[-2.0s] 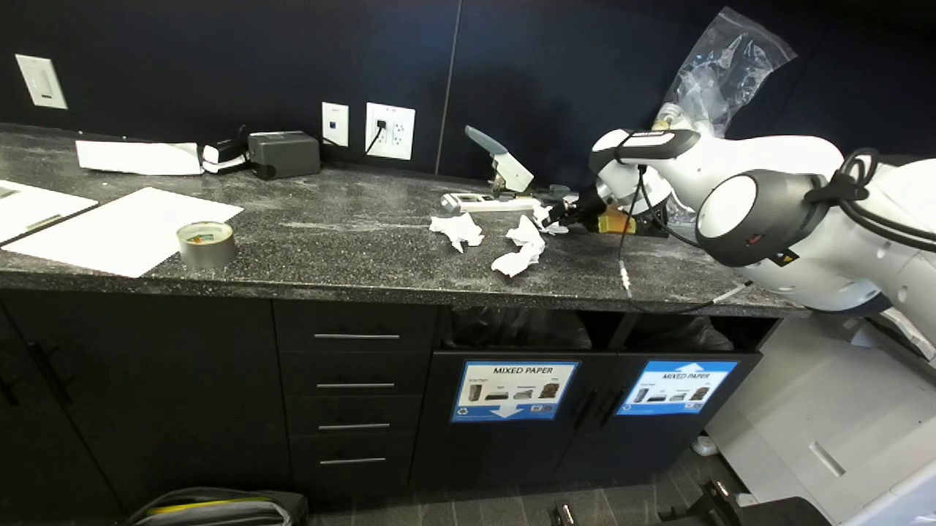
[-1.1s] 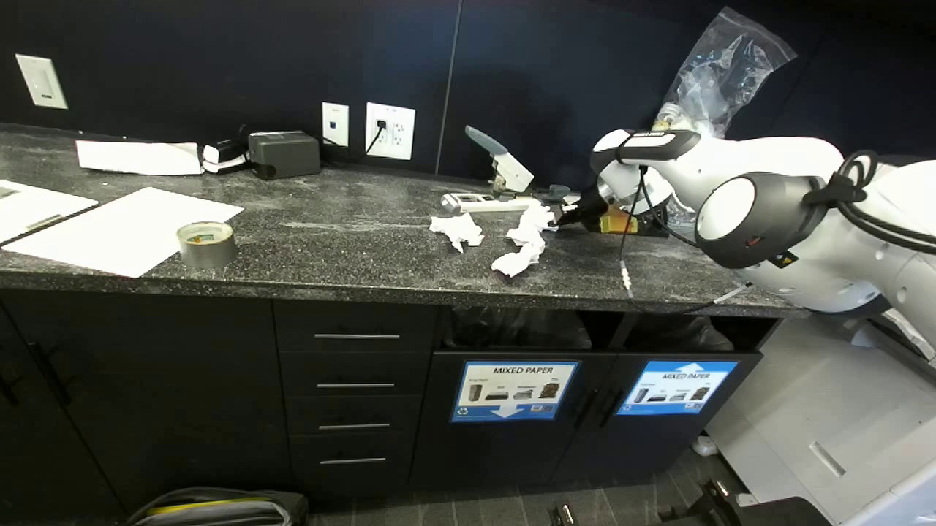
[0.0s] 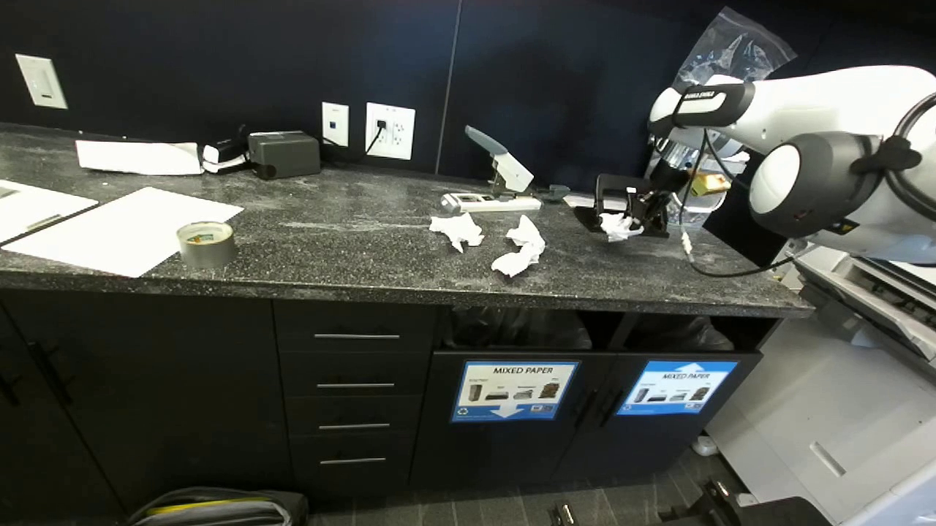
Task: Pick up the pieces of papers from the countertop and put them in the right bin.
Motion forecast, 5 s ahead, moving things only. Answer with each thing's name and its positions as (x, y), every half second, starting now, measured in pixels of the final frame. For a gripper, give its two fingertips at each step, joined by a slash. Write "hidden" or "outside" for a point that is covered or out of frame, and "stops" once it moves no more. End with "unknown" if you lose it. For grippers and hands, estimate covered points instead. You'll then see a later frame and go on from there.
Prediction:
crumpled white paper: (619, 226) (675, 235) (729, 263) (776, 295) (777, 361) (740, 383) (716, 371) (703, 353) (691, 340) (681, 336) (671, 333)
gripper: (639, 231)/(636, 231) (694, 238)/(691, 238) (751, 266)/(749, 266) (802, 298)/(802, 298) (808, 366)/(807, 366) (760, 401)/(758, 402) (726, 369)/(723, 369) (718, 358)/(714, 357) (703, 350)/(699, 349) (689, 347)/(685, 347) (682, 336)/(678, 335)

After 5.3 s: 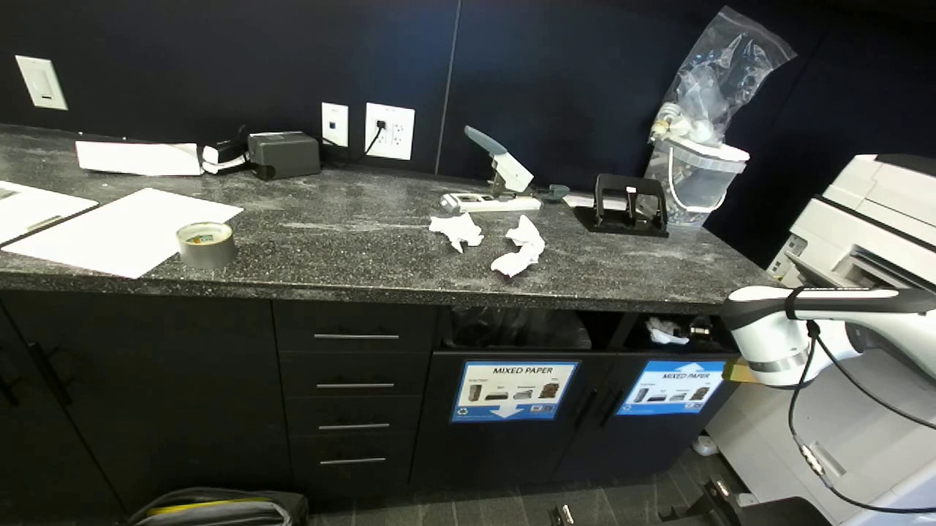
gripper: (684, 334)/(675, 333) (694, 335)/(669, 332) (695, 345)/(669, 347) (695, 348)/(677, 354) (692, 333)/(681, 331) (647, 301)/(622, 297) (610, 292)/(573, 292) (577, 268)/(538, 265) (557, 261)/(520, 250) (543, 257)/(507, 247) (547, 266)/(509, 260)

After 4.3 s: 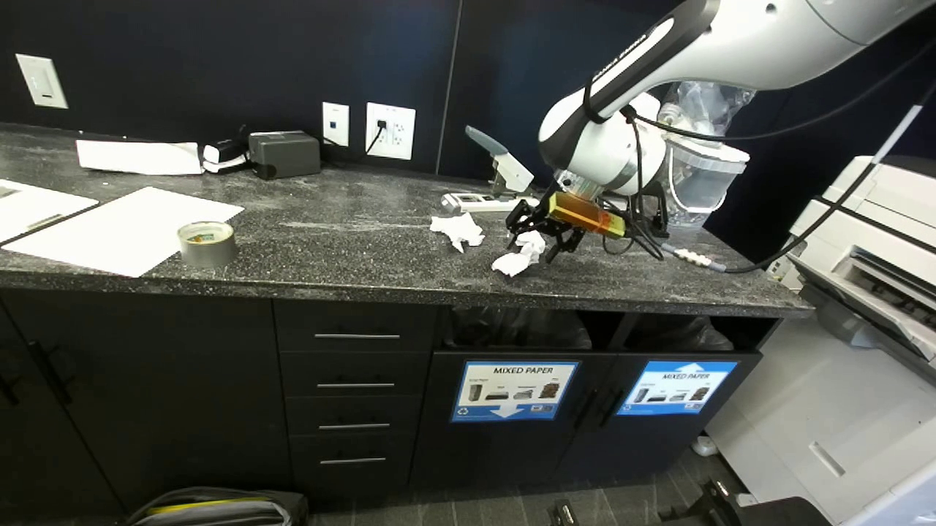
long crumpled white paper: (522, 247) (522, 248) (522, 250) (527, 253) (536, 264) (559, 298) (589, 345) (609, 381) (589, 379) (572, 372) (556, 361)
gripper: (546, 260)/(510, 248) (547, 263)/(509, 256) (542, 269)/(507, 264) (531, 272)/(517, 270) (540, 280)/(534, 280) (583, 329)/(578, 329) (644, 407)/(638, 409) (625, 407)/(621, 408) (599, 410)/(594, 411) (578, 404)/(574, 405) (560, 393)/(556, 395)

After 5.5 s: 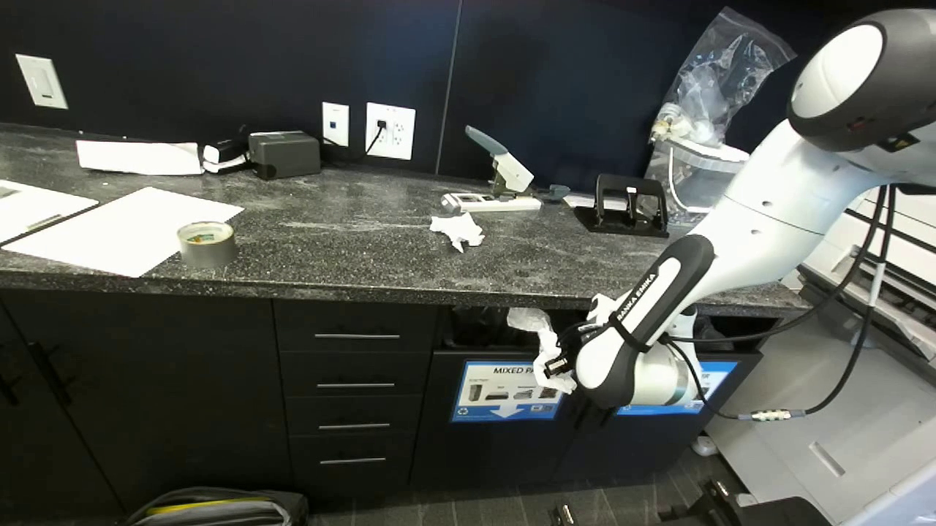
long crumpled white paper: (544, 348) (548, 340) (553, 333) (551, 329) (546, 329) hidden hidden hidden hidden hidden hidden
gripper: (549, 373)/(546, 374) (551, 359)/(548, 360) (555, 338)/(552, 339) (550, 330)/(547, 330) (543, 327)/(536, 327) (550, 327)/(527, 327) (557, 332)/(527, 333) (565, 358)/(534, 365) (570, 360)/(539, 378) (559, 283)/(526, 298) (559, 226)/(524, 235)

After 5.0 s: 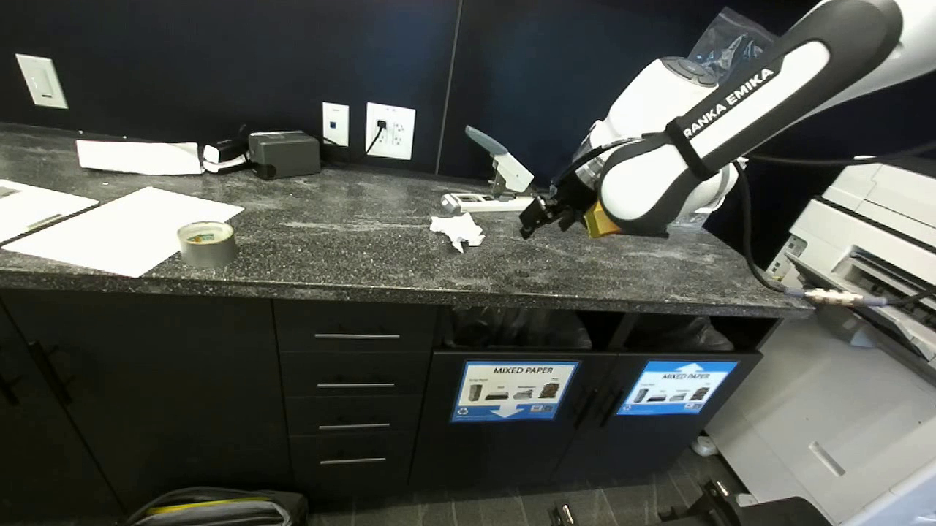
crumpled white paper: (458, 231) (458, 231) (458, 231) (458, 231) (458, 231) (459, 230) (462, 229) (468, 229) (509, 262) (557, 302) (600, 347)
gripper: (559, 226)/(524, 235) (509, 244)/(474, 244) (464, 230)/(428, 228) (461, 222)/(426, 226) (470, 216)/(437, 226) (476, 217)/(445, 227) (476, 223)/(455, 231) (471, 231)/(466, 233) (497, 248)/(495, 249) (551, 288)/(548, 289) (595, 359)/(593, 360)

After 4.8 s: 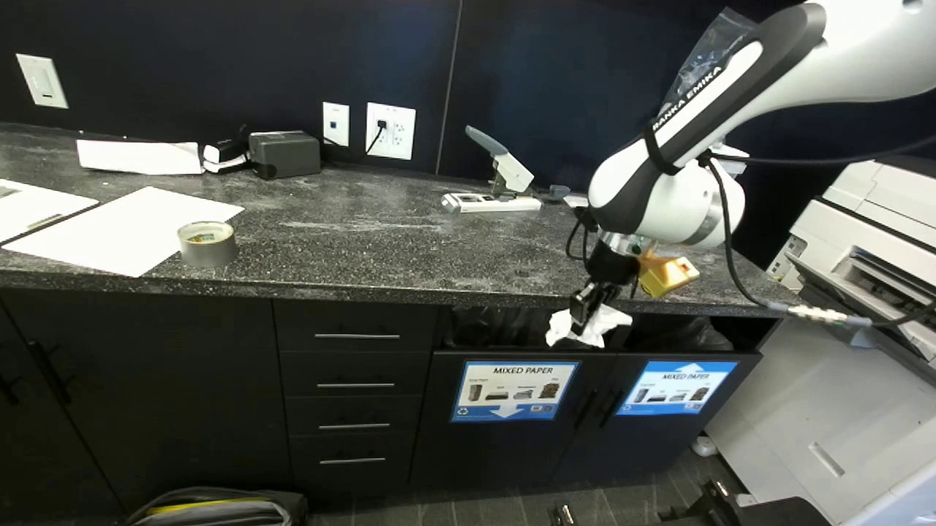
crumpled white paper: (586, 326) (605, 356) (598, 350) (588, 375) (567, 364) (559, 345) (553, 333) (544, 332) (538, 332) hidden hidden
gripper: (580, 334)/(578, 335) (597, 363)/(595, 364) (592, 332)/(590, 332) (580, 377)/(578, 377) (556, 362)/(554, 362) (558, 341)/(556, 341) (549, 328)/(547, 327) (542, 325)/(540, 325) (532, 323)/(529, 323) (524, 325)/(514, 323) (529, 327)/(503, 325)

